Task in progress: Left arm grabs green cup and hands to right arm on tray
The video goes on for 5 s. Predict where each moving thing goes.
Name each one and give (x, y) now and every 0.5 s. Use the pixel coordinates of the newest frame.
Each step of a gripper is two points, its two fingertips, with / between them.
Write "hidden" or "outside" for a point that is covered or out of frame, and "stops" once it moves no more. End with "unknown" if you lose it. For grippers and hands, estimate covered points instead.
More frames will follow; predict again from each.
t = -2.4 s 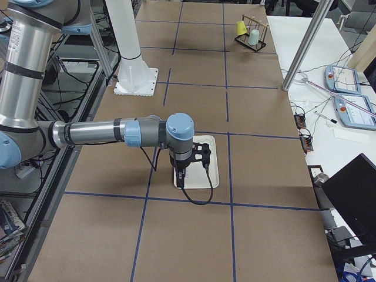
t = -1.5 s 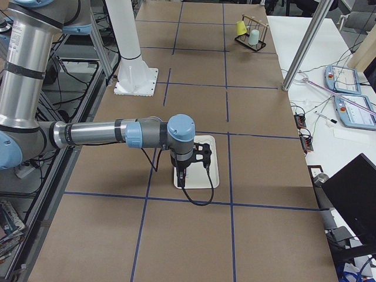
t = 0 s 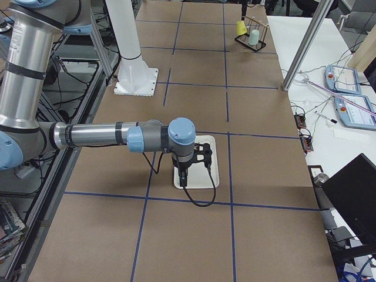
pale green cup: (254, 37) (254, 37) (254, 37) (254, 37) (254, 32) (253, 19) (241, 23) (221, 33) (209, 39) hidden hidden
robot's left gripper: (242, 16)/(242, 23) (254, 25)/(254, 32) (254, 31)/(254, 38) (253, 34)/(253, 41) (253, 34)/(253, 39) (252, 17)/(253, 22) (241, 19)/(241, 23) (217, 33)/(219, 35) (204, 42)/(206, 39) (203, 45)/(206, 38) (194, 46)/(198, 37)
robot's right gripper: (182, 163)/(183, 183) (181, 162)/(181, 182) (180, 162)/(181, 181) (180, 161)/(181, 181) (180, 160)/(181, 180) (181, 159)/(182, 179) (186, 151)/(189, 170) (196, 124)/(197, 141) (199, 81)/(197, 98) (199, 50)/(195, 67) (196, 30)/(192, 48)

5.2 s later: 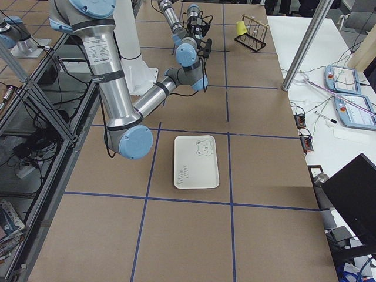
pale green cup: hidden hidden (186, 38) (185, 39) (185, 39) (185, 39) (190, 48) (197, 62) (208, 95) (220, 130) (207, 144)
robot's left gripper: (191, 44)/(195, 35) (187, 41)/(193, 32) (185, 43)/(190, 34) (183, 43)/(189, 34) (183, 43)/(189, 34) (184, 45)/(192, 33) (186, 45)/(194, 32) (193, 48)/(201, 35) (206, 56)/(213, 46) (214, 59)/(219, 56) (218, 51)/(223, 52)
robot's right gripper: (194, 28)/(190, 45) (193, 32)/(190, 48) (192, 28)/(189, 45) (191, 27)/(189, 43) (190, 34)/(189, 38) (189, 36)/(189, 37) (189, 37)/(189, 38) (196, 60)/(196, 60) (214, 98)/(214, 99) (220, 123)/(220, 123) (209, 137)/(209, 137)

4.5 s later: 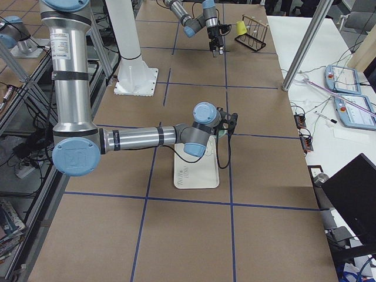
pale green cup: (220, 130) (207, 144) (202, 150) (199, 154) (197, 156) stops
robot's left gripper: (214, 59)/(219, 56) (218, 50)/(223, 52) (218, 45)/(222, 47) (218, 44)/(222, 46) (218, 43)/(221, 45) (218, 43)/(221, 45) (218, 32)/(219, 36) (220, 9)/(217, 13) outside outside outside
robot's right gripper: (220, 123)/(220, 124) (208, 137)/(208, 138) (197, 150)/(197, 151) (195, 150)/(195, 150) (195, 150)/(195, 151) (195, 145)/(197, 152) (197, 134)/(199, 150) (189, 152)/(191, 170) (184, 161)/(185, 180) (180, 164)/(181, 184) (178, 161)/(179, 180)

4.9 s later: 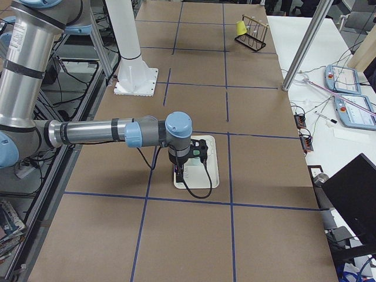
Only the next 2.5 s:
robot's right gripper: (179, 161)/(179, 180) (173, 167)/(175, 186) (169, 171)/(170, 191) (174, 170)/(176, 190) (178, 168)/(180, 187) (177, 172)/(178, 192)

